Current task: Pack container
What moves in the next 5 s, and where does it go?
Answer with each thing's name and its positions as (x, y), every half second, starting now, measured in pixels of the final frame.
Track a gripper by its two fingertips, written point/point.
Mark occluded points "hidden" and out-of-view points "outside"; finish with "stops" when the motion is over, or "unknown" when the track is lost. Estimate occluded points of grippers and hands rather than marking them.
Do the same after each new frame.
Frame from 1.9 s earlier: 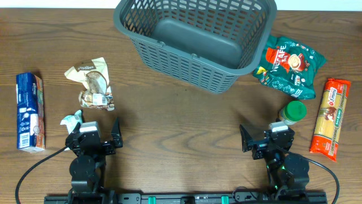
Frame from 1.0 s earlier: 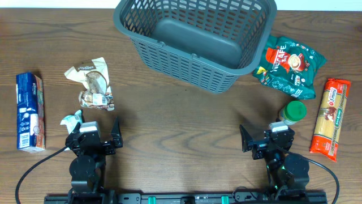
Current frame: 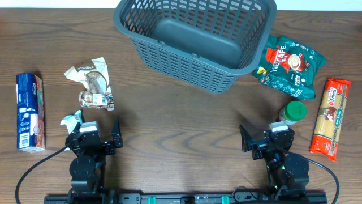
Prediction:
left gripper: (78, 123)/(118, 118) (70, 118)/(114, 113) (63, 113)/(110, 109) (93, 68)/(123, 70) (102, 55)/(124, 56) (109, 45)/(125, 49) (129, 33)/(142, 37) (136, 29)/(150, 33) (138, 30)/(152, 34) (140, 32)/(154, 36) (141, 37)/(151, 35)
right gripper: (240, 125)/(280, 119) (239, 124)/(279, 116) (238, 123)/(278, 113) (232, 97)/(263, 83) (244, 58)/(266, 48) (237, 59)/(255, 46) (234, 73)/(246, 55) (229, 75)/(239, 58) (222, 78)/(233, 61) (217, 82)/(227, 64) (218, 82)/(226, 68)

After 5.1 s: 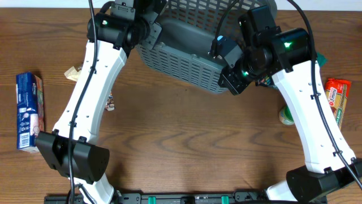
grey plastic basket: (195, 42) (188, 41) (184, 40) stops
left gripper: (141, 39)/(149, 34) (139, 49)/(145, 44) (136, 57)/(141, 53) (131, 58)/(145, 50) (127, 57)/(144, 51) (122, 72)/(133, 76) (117, 88)/(122, 100) (112, 102)/(112, 121) stops
right gripper: (219, 81)/(226, 69) (225, 70)/(229, 61) (227, 62)/(231, 54) (226, 62)/(232, 50) (225, 75)/(235, 54) (257, 75)/(266, 57) (290, 76)/(297, 61) (313, 73)/(320, 61) (298, 68)/(306, 57) (294, 68)/(303, 57) (302, 71)/(310, 59)

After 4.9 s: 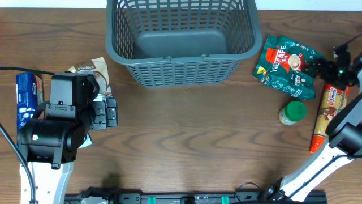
green Nescafe bag: (289, 66) (285, 65) (276, 61) (271, 58) (276, 58) (298, 61) (302, 81) (303, 82) (303, 82) (303, 82) (300, 80)
right gripper: (303, 71)/(311, 59) (298, 72)/(306, 59) (287, 68)/(295, 56) (281, 65)/(285, 58) (286, 64)/(289, 60) (310, 55)/(312, 49) (317, 55)/(318, 46) (317, 58)/(319, 47) (312, 71)/(322, 54) (305, 75)/(311, 58) (300, 75)/(303, 58)

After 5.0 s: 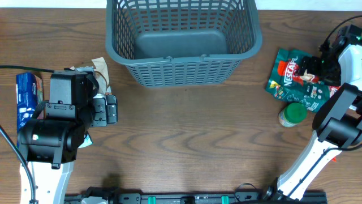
green Nescafe bag: (300, 80) (302, 76) (301, 75) (303, 58) (298, 11) (205, 16) (193, 35) (197, 42) (198, 45) stops
left gripper: (110, 100)/(110, 120) (110, 100)/(110, 120) (110, 100)/(110, 120) (110, 100)/(110, 120) (110, 100)/(110, 120) (110, 100)/(110, 120) (110, 100)/(110, 120) (105, 100)/(106, 120) (83, 100)/(89, 119) stops
right gripper: (300, 75)/(303, 58) (301, 72)/(304, 62) (301, 71)/(303, 65) (305, 54)/(307, 48) (308, 17)/(309, 11) (231, 16)/(227, 9) (203, 39)/(204, 32) (204, 38)/(199, 28) (247, 24)/(240, 14) (309, 68)/(301, 57) (300, 113)/(292, 104)

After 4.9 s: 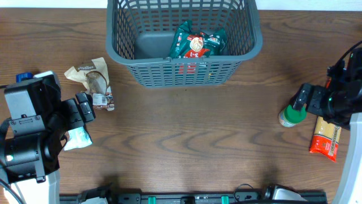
right gripper: (300, 112)/(292, 104) (300, 115)/(289, 107) (300, 108)/(286, 99) (300, 113)/(282, 101) (297, 120)/(278, 105) (293, 125)/(274, 112) (292, 123)/(276, 111) (291, 122)/(278, 111) (297, 86)/(286, 73) (302, 51)/(293, 36) (267, 26)/(257, 10)

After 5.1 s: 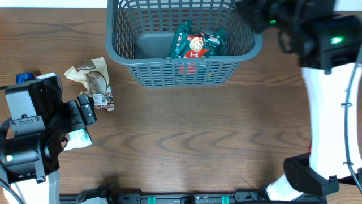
orange spaghetti packet: (330, 119) (330, 119) (330, 119) (330, 119) (330, 119) (330, 119) (330, 119) (330, 119) (330, 118) (327, 113) (324, 68)
right gripper: (247, 24)/(237, 9) (198, 24)/(189, 12) (195, 54)/(184, 47) (211, 50)/(198, 41) (288, 31)/(282, 17) (350, 73)/(343, 67) (341, 111)/(330, 102) (334, 124)/(316, 114) (332, 125)/(312, 113) (330, 120)/(317, 110) (327, 73)/(313, 66)

